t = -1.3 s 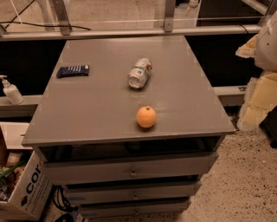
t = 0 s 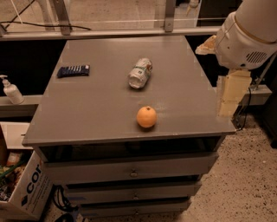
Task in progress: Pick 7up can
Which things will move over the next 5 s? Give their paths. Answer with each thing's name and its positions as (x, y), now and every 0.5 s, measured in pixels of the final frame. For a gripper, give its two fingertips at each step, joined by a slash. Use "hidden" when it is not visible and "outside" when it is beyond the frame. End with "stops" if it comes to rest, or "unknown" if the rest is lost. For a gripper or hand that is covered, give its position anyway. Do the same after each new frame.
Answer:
robot gripper: (196, 52)/(223, 119) (178, 49)/(211, 109) (160, 46)/(199, 99) (157, 45)/(197, 98) (149, 42)/(193, 94) (141, 42)/(188, 84) (133, 41)/(184, 73) (132, 42)/(182, 70) (133, 45)/(183, 70) (129, 51)/(177, 74) (124, 57)/(172, 78)

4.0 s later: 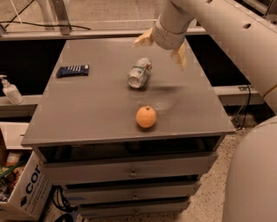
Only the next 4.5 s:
silver and green 7up can: (140, 73) (140, 73) (140, 73) (140, 73) (140, 73) (140, 73) (140, 72) (138, 66) (132, 61) (125, 57)
robot gripper: (133, 45)/(183, 70) (129, 51)/(177, 74) (124, 57)/(172, 78) (121, 63)/(165, 80) (126, 67)/(156, 79) (131, 69)/(151, 78) (130, 68)/(150, 78) (129, 63)/(149, 77) (122, 58)/(143, 75) (114, 53)/(134, 73)

